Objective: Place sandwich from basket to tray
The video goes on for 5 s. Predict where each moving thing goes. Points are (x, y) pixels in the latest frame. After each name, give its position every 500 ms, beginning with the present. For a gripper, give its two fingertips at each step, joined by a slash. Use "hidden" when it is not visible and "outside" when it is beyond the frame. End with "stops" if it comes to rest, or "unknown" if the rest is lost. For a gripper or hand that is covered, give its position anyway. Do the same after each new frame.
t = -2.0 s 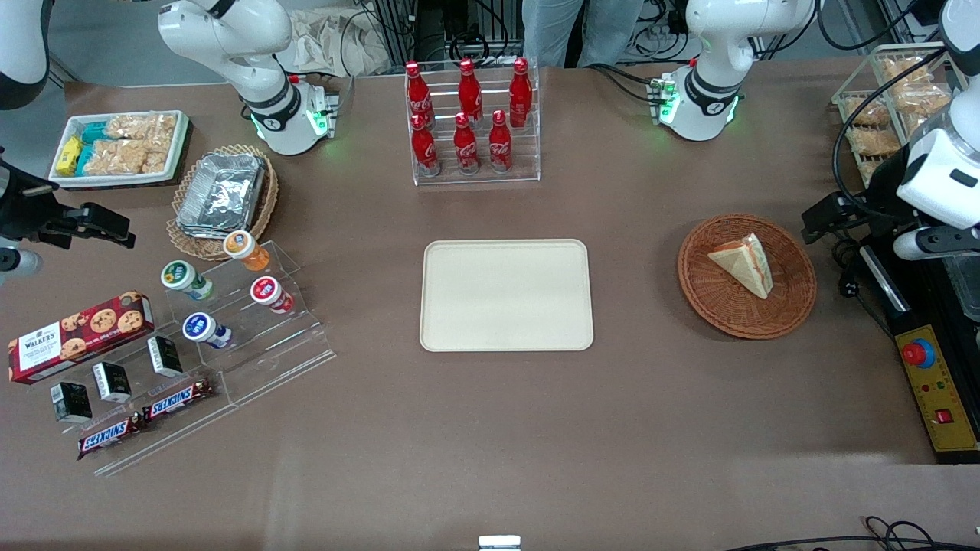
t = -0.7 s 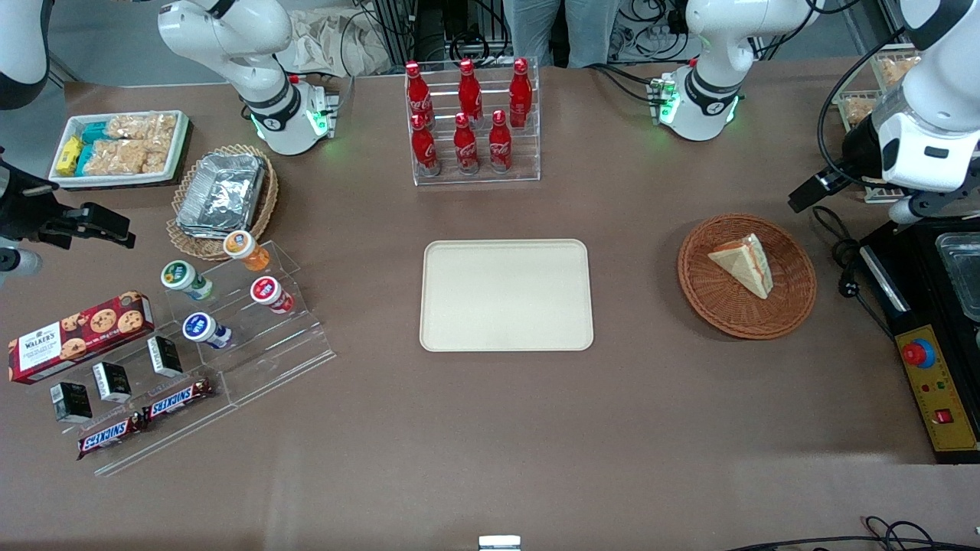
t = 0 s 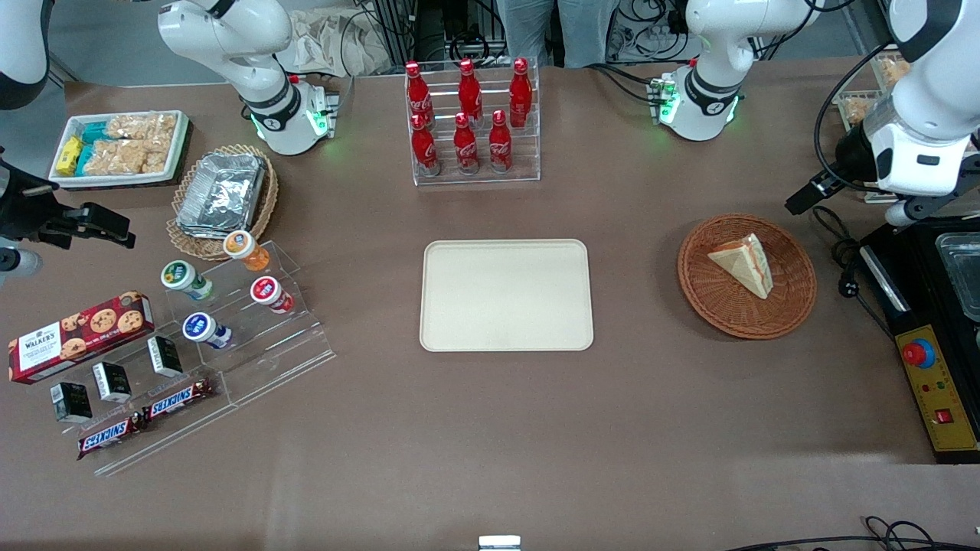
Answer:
gripper: (793, 210)/(834, 180) (789, 217)/(826, 184) (788, 217)/(825, 183) (795, 219)/(830, 185) (783, 237)/(810, 204) (762, 247)/(785, 217) (752, 254)/(774, 225) (743, 256)/(766, 228) (739, 258)/(761, 231) (733, 262)/(754, 235) (740, 260)/(749, 248)

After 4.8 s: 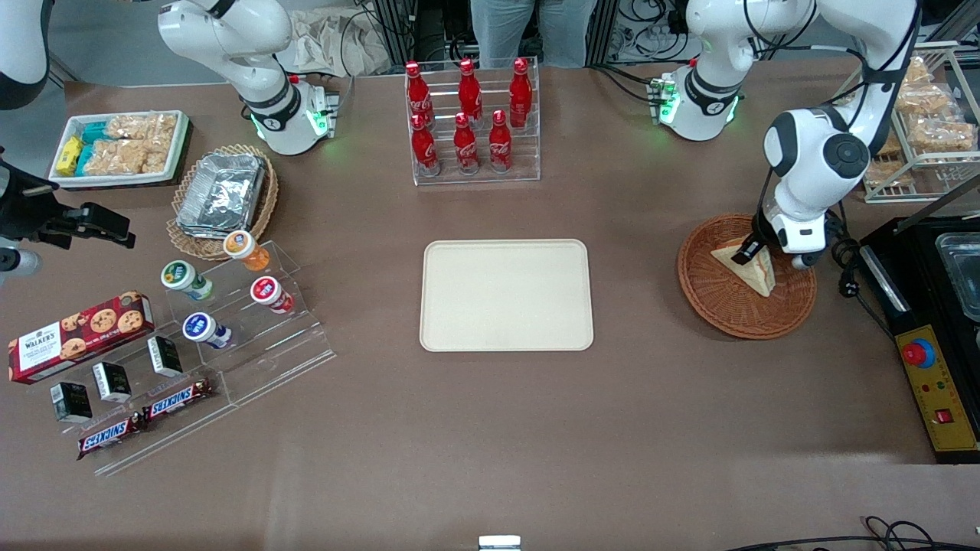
triangular sandwich: (747, 265) (755, 271) (740, 255) (725, 239) (656, 238) (609, 256) (591, 269) (579, 281) (569, 288) stops
gripper: (737, 261)/(750, 243) (745, 262)/(754, 252) (771, 231)/(780, 225) (742, 215)/(754, 210) (647, 212)/(660, 210) (598, 230)/(611, 228) (577, 243)/(589, 242) (572, 259)/(583, 258) (562, 266)/(573, 265) (564, 267)/(575, 266) (556, 272)/(577, 269)

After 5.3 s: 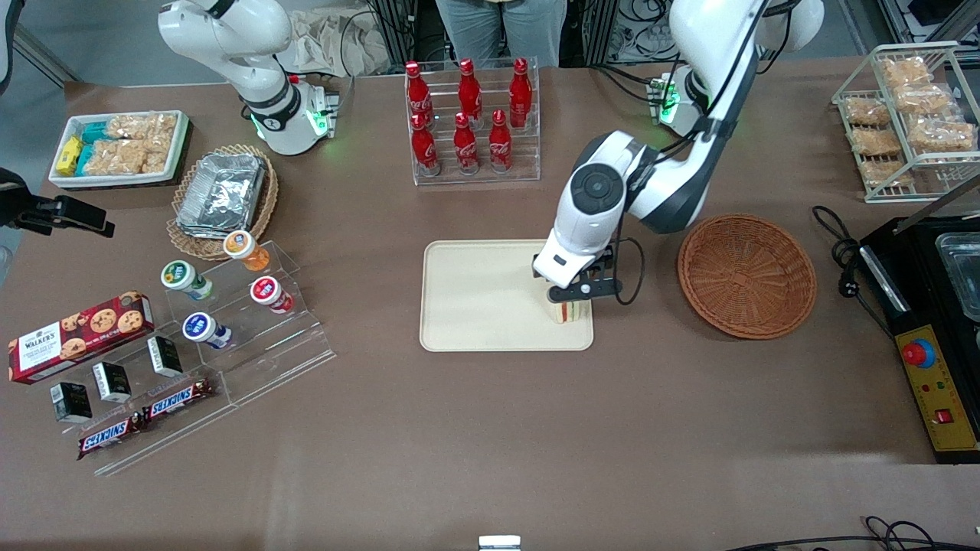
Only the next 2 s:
gripper: (549, 277)/(587, 272) (607, 283)/(658, 274) (715, 254)/(773, 245) (776, 199)/(838, 194) (804, 192)/(867, 190)

